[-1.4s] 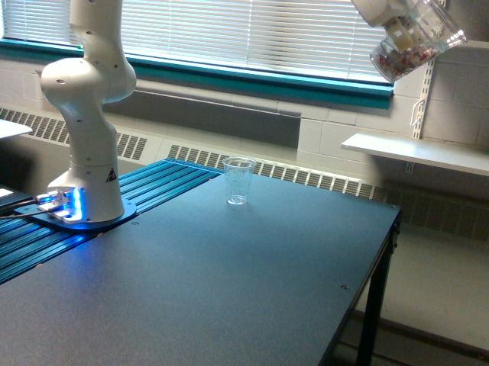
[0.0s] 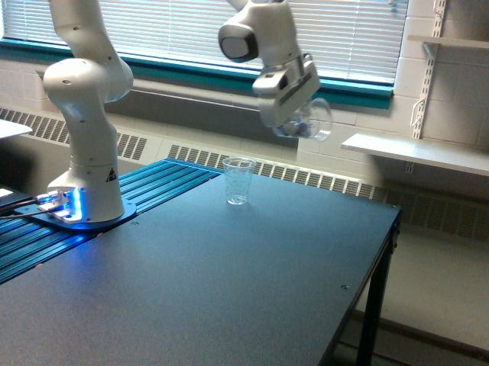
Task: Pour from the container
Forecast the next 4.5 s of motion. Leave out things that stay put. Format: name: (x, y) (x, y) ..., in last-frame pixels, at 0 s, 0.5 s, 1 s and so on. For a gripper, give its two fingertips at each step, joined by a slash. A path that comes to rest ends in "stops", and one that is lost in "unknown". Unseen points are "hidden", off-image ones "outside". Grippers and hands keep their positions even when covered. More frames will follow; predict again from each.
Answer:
clear glass container: (302, 118) (278, 116) (250, 107) (234, 110) (222, 118) (218, 120) (223, 122) (226, 123) (228, 125) (228, 128)
red and white candies: (294, 128) (270, 123) (244, 113) (228, 115) (217, 122) (214, 125) (224, 136) (236, 174) (244, 199) (244, 199)
gripper: (298, 126)/(300, 125) (277, 122)/(279, 120) (244, 112)/(245, 110) (233, 108)/(235, 107) (217, 120)/(219, 119) (212, 121)/(214, 119) (217, 124)/(219, 122) (221, 124)/(223, 123) (222, 124)/(224, 122) (223, 130)/(225, 129)

